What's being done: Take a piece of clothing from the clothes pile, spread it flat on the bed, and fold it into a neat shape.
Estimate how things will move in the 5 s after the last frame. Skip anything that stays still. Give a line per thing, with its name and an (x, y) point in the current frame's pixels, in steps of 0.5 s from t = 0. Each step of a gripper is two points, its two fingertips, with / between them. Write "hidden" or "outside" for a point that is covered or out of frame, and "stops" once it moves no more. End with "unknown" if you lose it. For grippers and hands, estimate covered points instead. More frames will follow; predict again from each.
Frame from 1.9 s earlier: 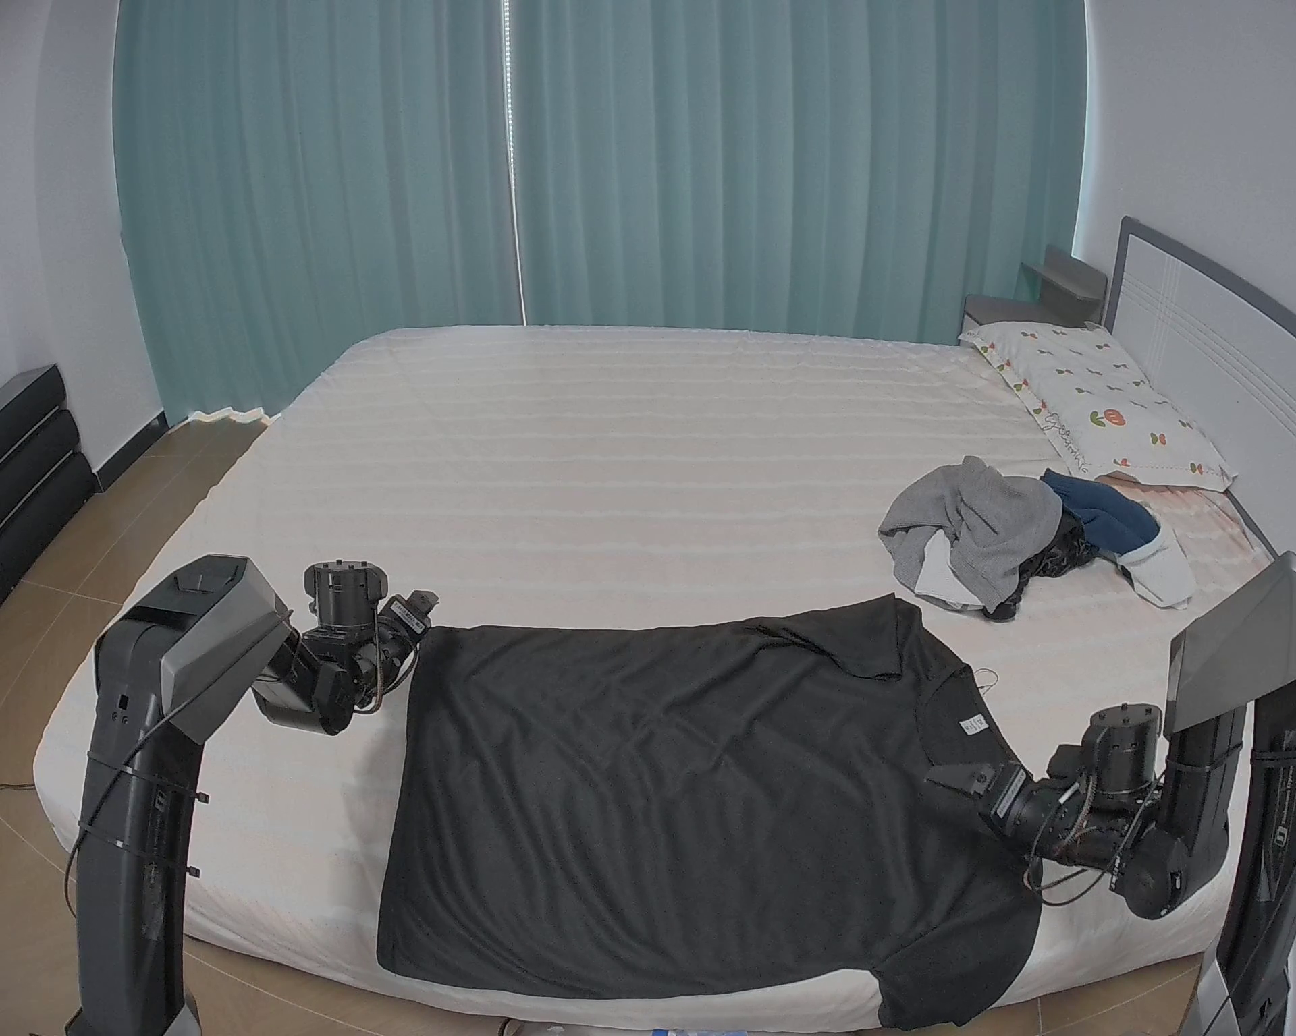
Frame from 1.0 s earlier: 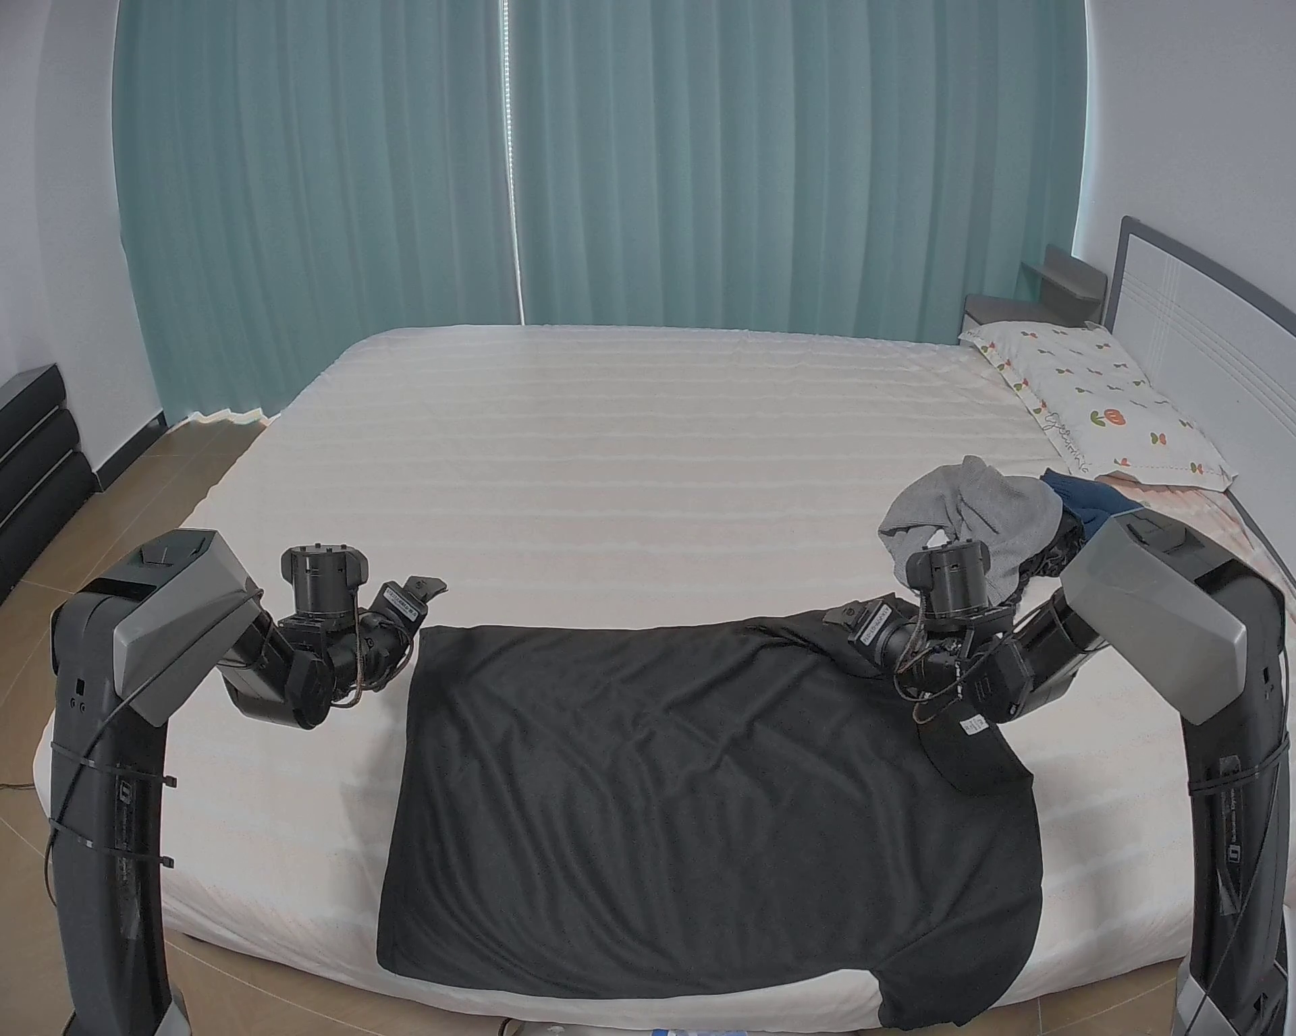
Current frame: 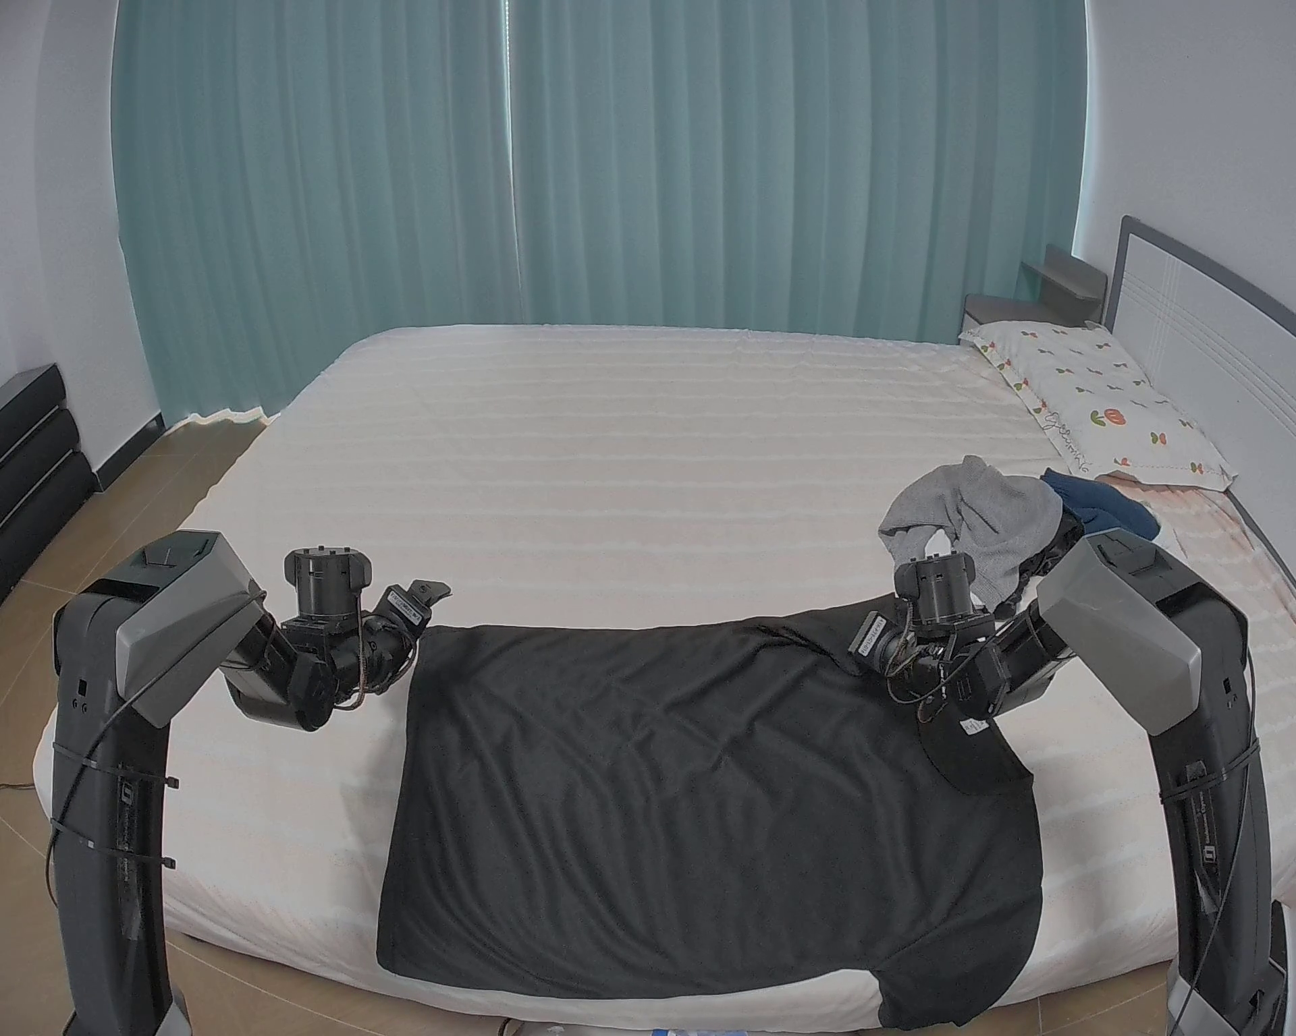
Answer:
robot's left gripper: (406, 657)/(446, 593) (406, 657)/(446, 593) (406, 657)/(447, 594) (407, 659)/(448, 597) (407, 659)/(448, 597) (407, 659)/(448, 597) (407, 660)/(448, 598) (411, 657)/(453, 595) (408, 642)/(450, 581) (417, 645)/(462, 591) (432, 617)/(435, 614)
robot's right gripper: (862, 637)/(881, 650) (867, 534)/(871, 537) (845, 593)/(900, 635) (844, 616)/(900, 657) (868, 633)/(872, 636) (874, 496)/(877, 499) (844, 537)/(880, 570) (882, 531)/(934, 573) (899, 565)/(951, 605) (895, 575)/(948, 615) (910, 590)/(930, 605)

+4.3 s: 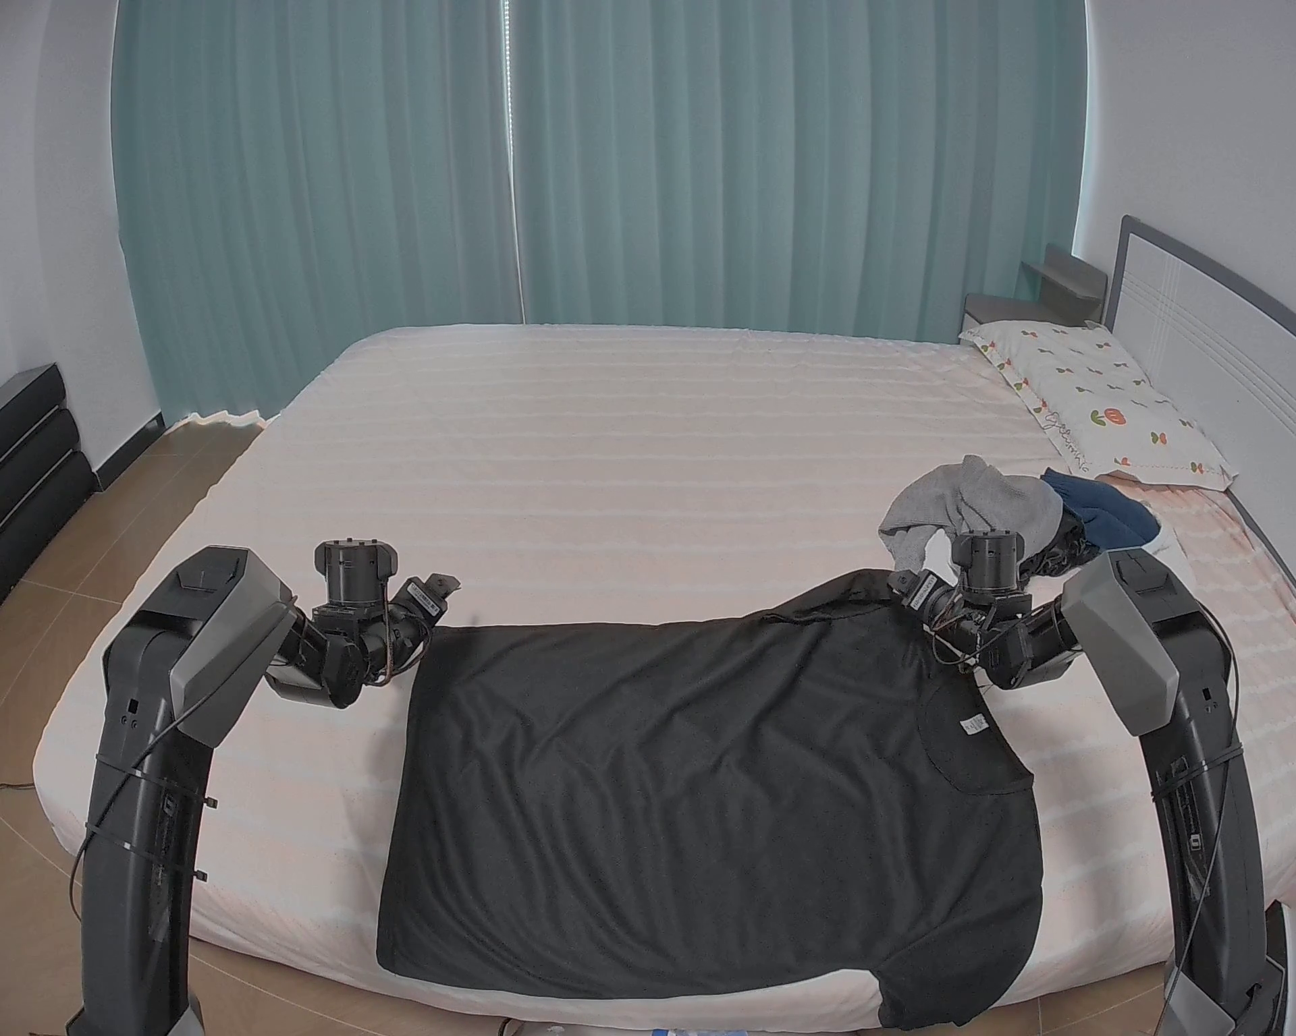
black t-shirt: (713, 807) (713, 799) (714, 790) (715, 781) (715, 775) (713, 778) (713, 779) (713, 779) (714, 775) (719, 753) (712, 746)
robot's left gripper: (411, 643)/(456, 587) (436, 623)/(441, 617) (429, 614)/(432, 611) (412, 569)/(414, 566) (414, 594)/(416, 591) (417, 601)/(421, 596) (395, 627)/(437, 572) (385, 638)/(430, 579) (378, 751)/(429, 687) (386, 857)/(436, 793) (384, 877)/(439, 818)
robot's right gripper: (897, 572)/(949, 612) (894, 577)/(946, 616) (922, 583)/(925, 585) (934, 543)/(937, 546) (938, 539)/(940, 541) (922, 555)/(940, 569) (914, 545)/(966, 586) (937, 607)/(993, 647) (960, 709)/(1015, 746) (975, 787)/(1020, 828) (973, 800)/(1018, 841)

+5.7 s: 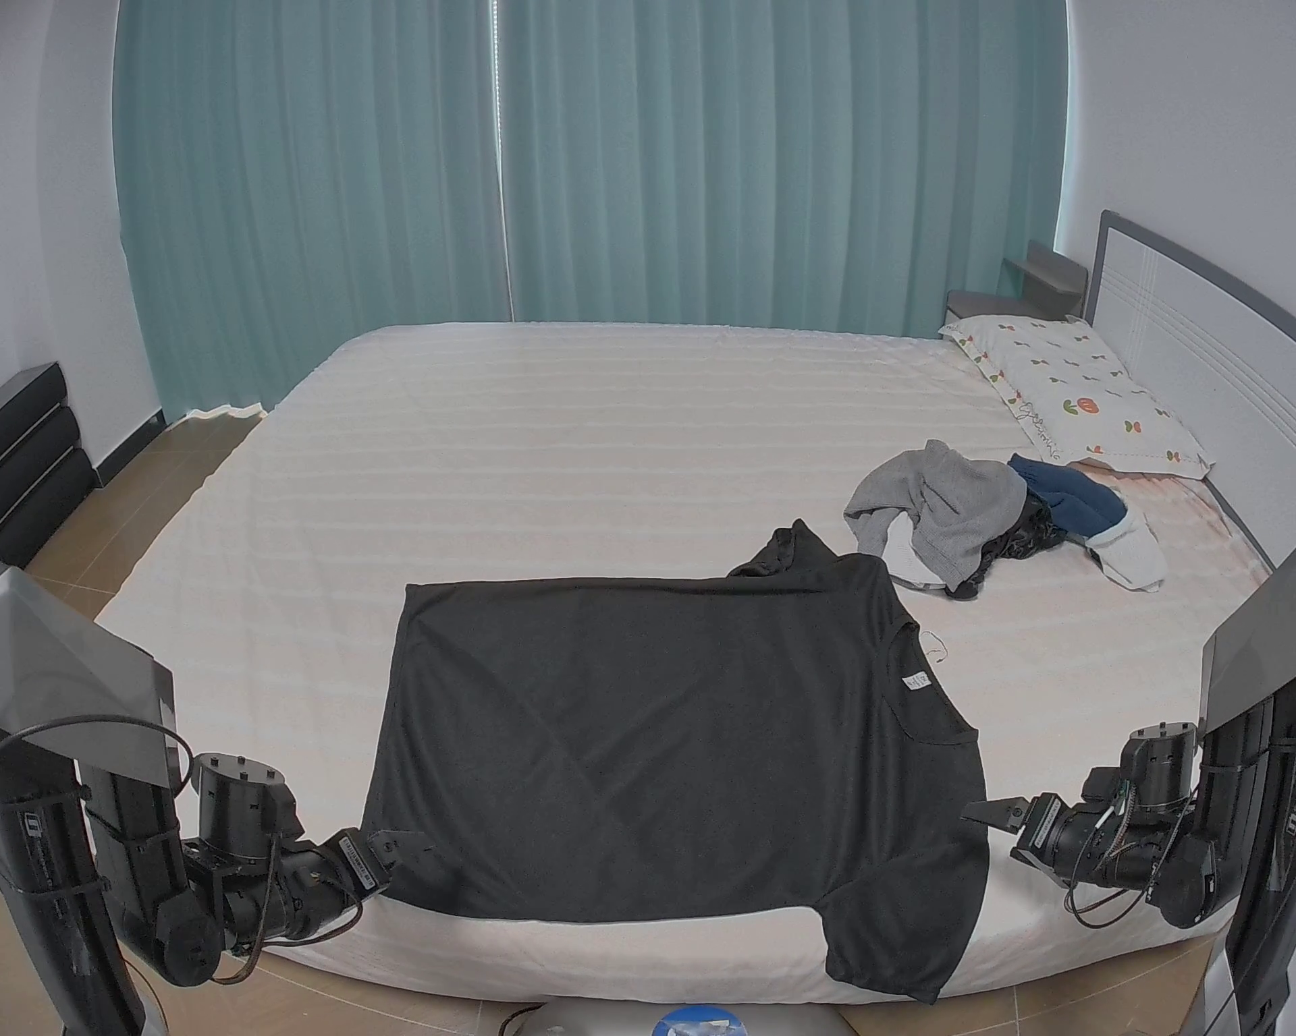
robot's left gripper: (358, 886)/(424, 842) (336, 896)/(404, 859) (343, 892)/(413, 860) (362, 880)/(366, 878) (361, 875)/(365, 873) stops
robot's right gripper: (970, 804)/(1016, 844) (967, 807)/(1014, 847) (967, 808)/(1013, 848) (965, 811)/(1012, 850) (963, 821)/(1012, 857) (949, 805)/(995, 839) (974, 768)/(976, 770) (954, 757)/(989, 784) (955, 814)/(1007, 840) (946, 839)/(1001, 858) (948, 840)/(1002, 860)

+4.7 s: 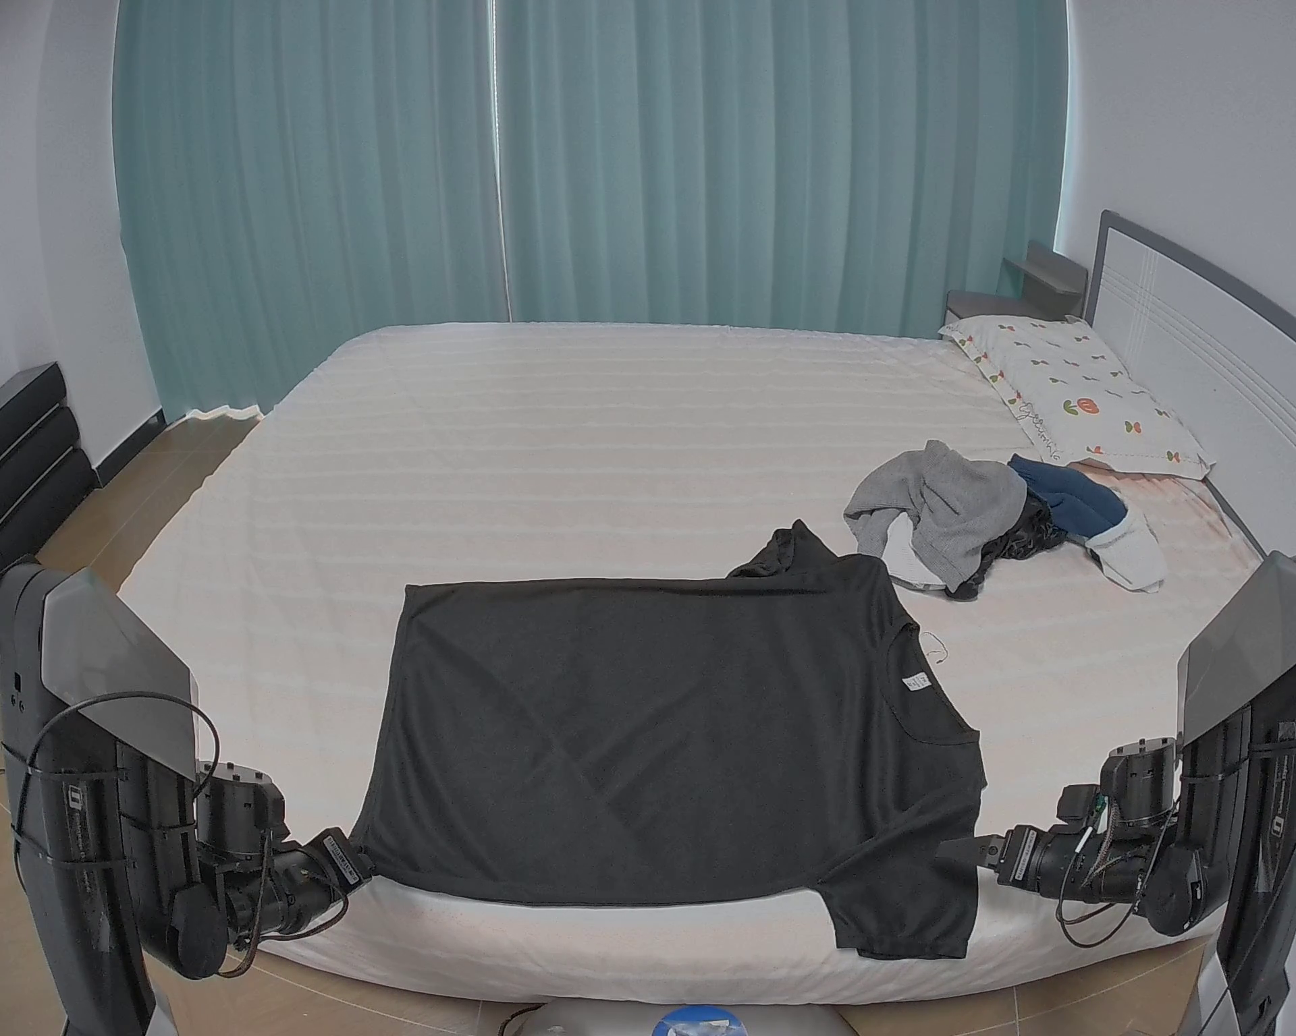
black t-shirt: (688, 741) (688, 741) (688, 741) (688, 741) (688, 741) (688, 743) (687, 749) (682, 765) (680, 784) (678, 790) (669, 754)
robot's left gripper: (364, 867)/(368, 864) (364, 867)/(368, 865) (365, 868)/(369, 866) (366, 868)/(369, 866) (365, 867)/(368, 865) (358, 857)/(361, 855) (335, 884)/(339, 882) (317, 898)/(322, 898) (307, 916)/(312, 916) (300, 938)/(305, 938) (305, 826)/(309, 824)
robot's right gripper: (945, 841)/(1000, 860) (949, 840)/(1004, 861) (939, 834)/(993, 856) (929, 841)/(979, 857) (975, 861)/(978, 862) (992, 866)/(995, 866) (1003, 891)/(1006, 890) (1002, 922)/(1005, 921) (1012, 952)/(1016, 950) (1025, 943)/(1029, 941) (1019, 831)/(1022, 832)

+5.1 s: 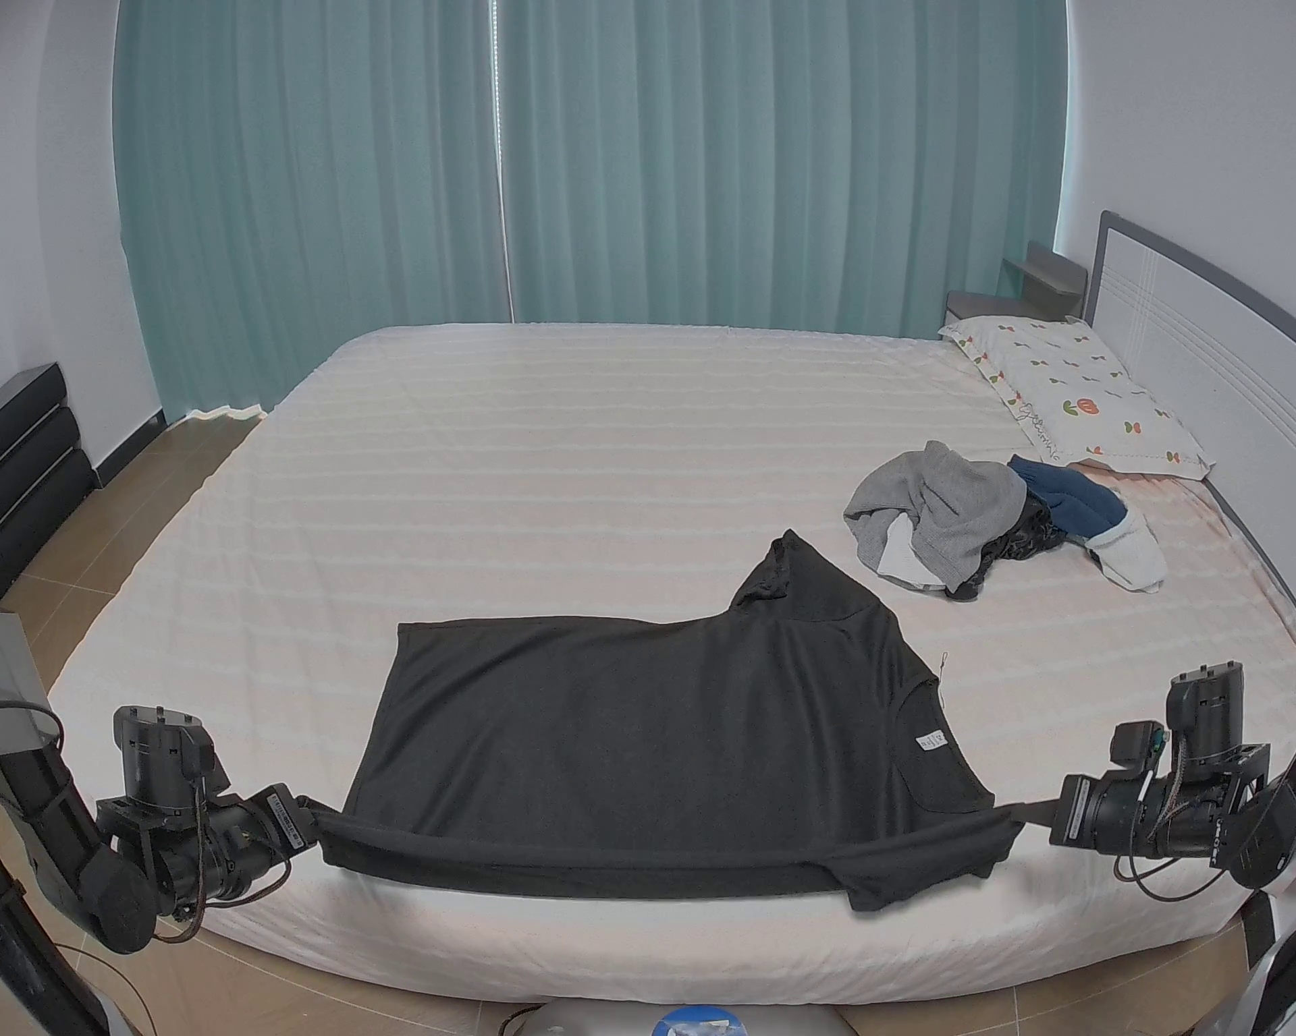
robot's left gripper: (303, 820)/(307, 818) (311, 800)/(315, 798) (330, 782)/(333, 778) (320, 736)/(322, 732) (326, 735)/(328, 731) (349, 741)/(351, 737) (351, 757)/(378, 710) (343, 776)/(378, 704) (327, 787)/(359, 713) (329, 798)/(362, 725) (328, 800)/(360, 728)
robot's right gripper: (1019, 805)/(1022, 806) (1015, 777)/(1019, 778) (1011, 723)/(1013, 725) (1002, 732)/(1004, 734) (998, 730)/(1000, 732) (979, 716)/(981, 718) (952, 719)/(984, 747) (952, 701)/(990, 753) (953, 710)/(985, 767) stops

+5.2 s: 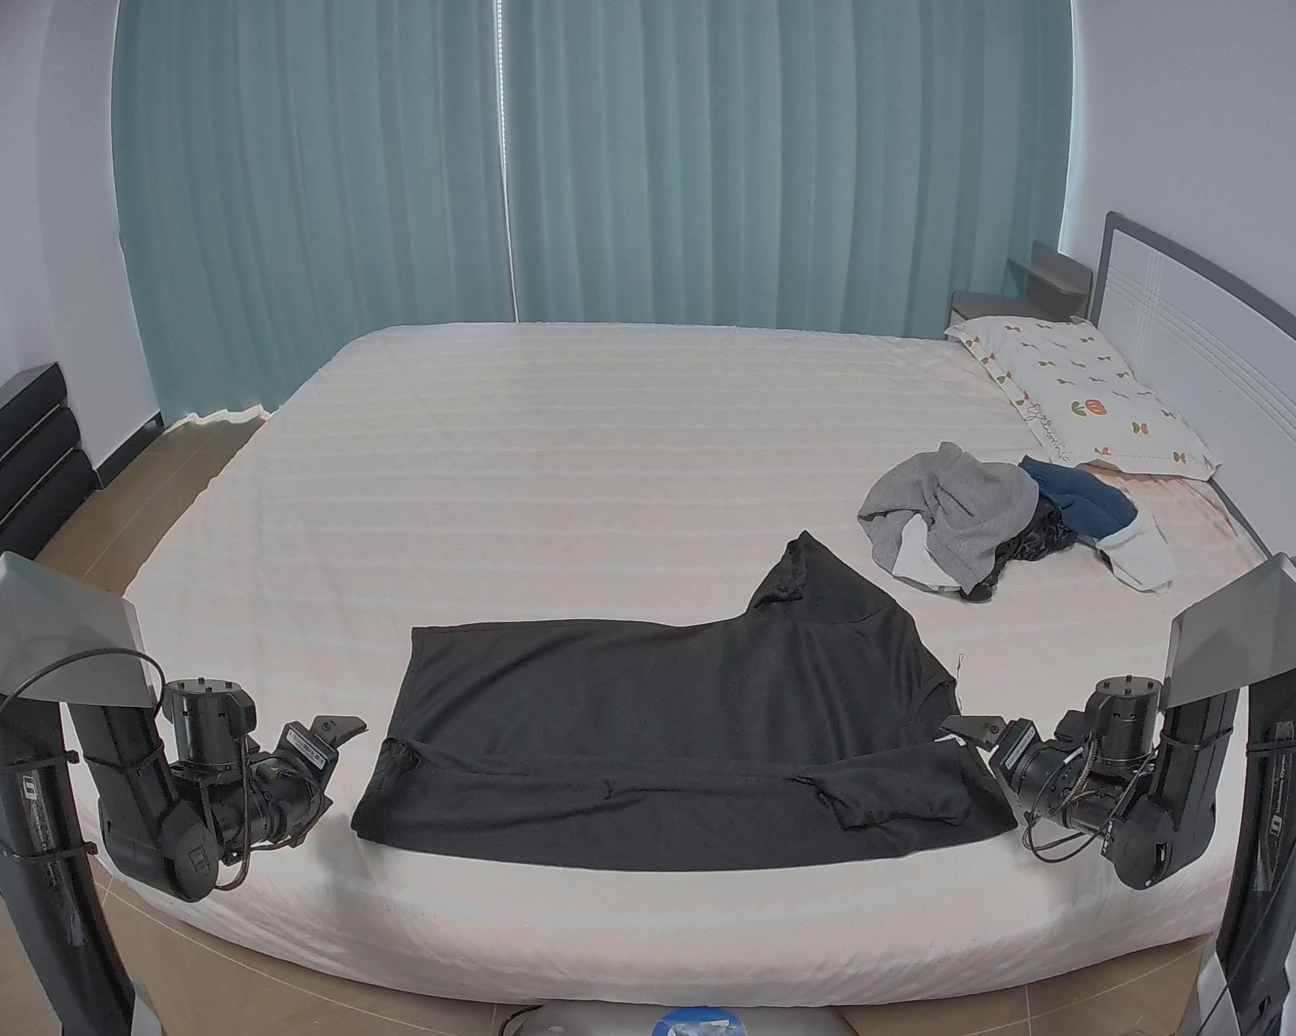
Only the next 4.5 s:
robot's left gripper: (329, 800)/(363, 728) (355, 754)/(400, 690) (401, 761)/(463, 714) (396, 768)/(456, 727) (401, 747)/(405, 744) (395, 743)/(402, 738) (382, 762)/(442, 714) (406, 744)/(409, 741) (388, 738)/(391, 735) (390, 750)/(434, 711)
robot's right gripper: (953, 715)/(986, 771) (953, 713)/(986, 770) (947, 728)/(981, 784) (940, 739)/(976, 794) stops

